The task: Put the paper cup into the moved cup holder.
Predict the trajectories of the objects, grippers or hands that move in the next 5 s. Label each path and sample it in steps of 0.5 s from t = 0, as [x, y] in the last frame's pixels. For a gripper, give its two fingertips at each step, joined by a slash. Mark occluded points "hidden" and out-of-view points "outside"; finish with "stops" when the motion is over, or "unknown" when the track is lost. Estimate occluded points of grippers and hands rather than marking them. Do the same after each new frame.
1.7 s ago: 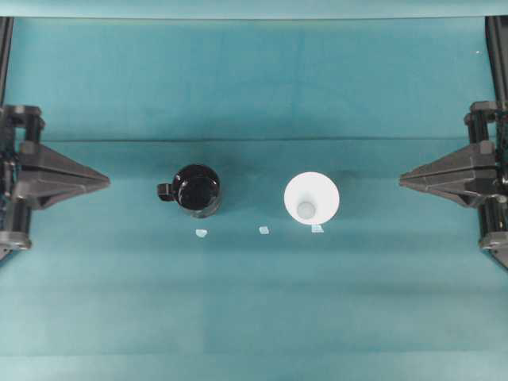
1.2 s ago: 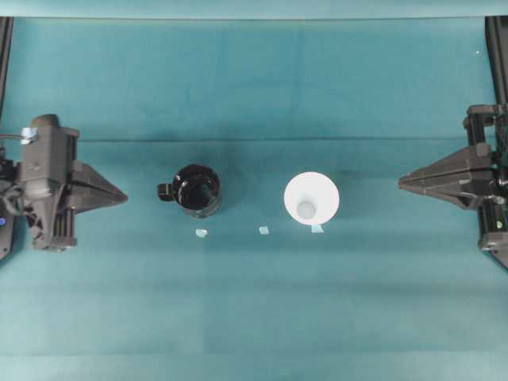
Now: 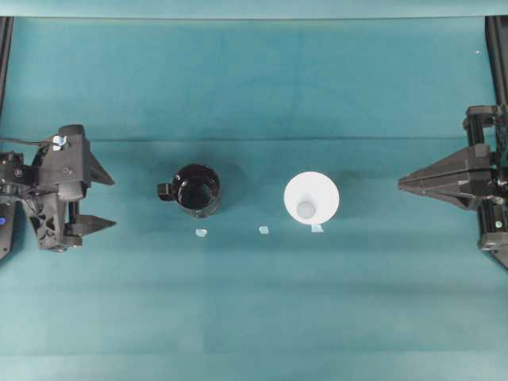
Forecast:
black cup holder with handle: [194, 190] [194, 190] [194, 190] [194, 190] [194, 190] [194, 190] [195, 192] [213, 192] [243, 198] [257, 209] [256, 215]
robot's left gripper: [123, 178]/[124, 227] [134, 171]/[135, 220] [165, 171]/[165, 219] [174, 162]/[177, 210] [175, 163]/[178, 210] [176, 166]/[179, 206] [179, 191]/[178, 203] [192, 187]/[192, 199] [225, 197]/[225, 209] [239, 208]/[239, 220] [238, 212]/[237, 224]

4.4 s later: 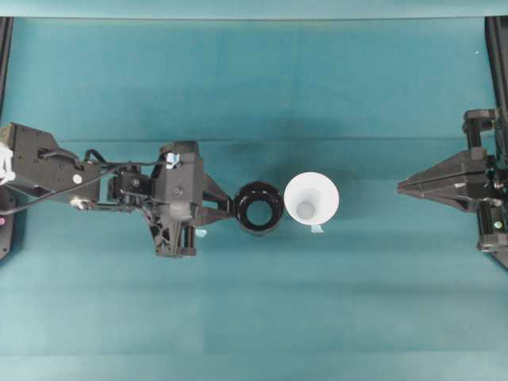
black cup holder with handle: [257, 208] [256, 214] [257, 216] stops
robot's left gripper: [239, 206]/[238, 218] [239, 211]/[238, 223] [240, 217]/[239, 229] [241, 217]/[240, 229] [242, 202]/[239, 244] [242, 198]/[238, 244] [210, 192]/[205, 240] [186, 187]/[181, 236] [182, 188]/[177, 236] stops
robot's right gripper: [406, 184]/[406, 183] [406, 185]/[406, 184] [406, 185]/[406, 184] [406, 185]/[406, 184] [406, 185]/[406, 184] [407, 190]/[407, 189] [404, 191]/[404, 191] [384, 183]/[385, 182] [362, 197]/[370, 169] [326, 189]/[345, 146] [312, 190]/[332, 150]

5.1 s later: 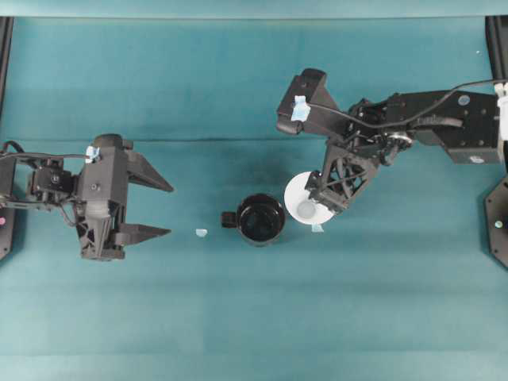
white paper cup: [311, 198] [311, 198] [311, 196] [324, 191] [322, 179] [295, 185] [269, 203] [261, 211] [260, 213] stops
robot's right gripper: [310, 192]/[330, 152] [310, 193]/[329, 155] [312, 183]/[320, 167] [325, 178]/[326, 176] [332, 161]/[333, 160] [298, 158]/[298, 156] [268, 180]/[268, 178] [259, 192]/[260, 191] [260, 190]/[260, 188] [262, 193]/[262, 192] [258, 198]/[262, 190]

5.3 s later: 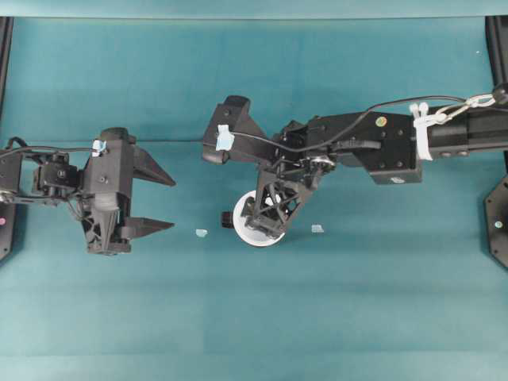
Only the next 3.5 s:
robot's right gripper: [251, 216]/[268, 174] [249, 217]/[266, 174] [244, 207]/[261, 162] [255, 206]/[271, 161] [270, 203]/[283, 155] [285, 199]/[294, 149] [293, 199]/[301, 149] [295, 199]/[301, 146]

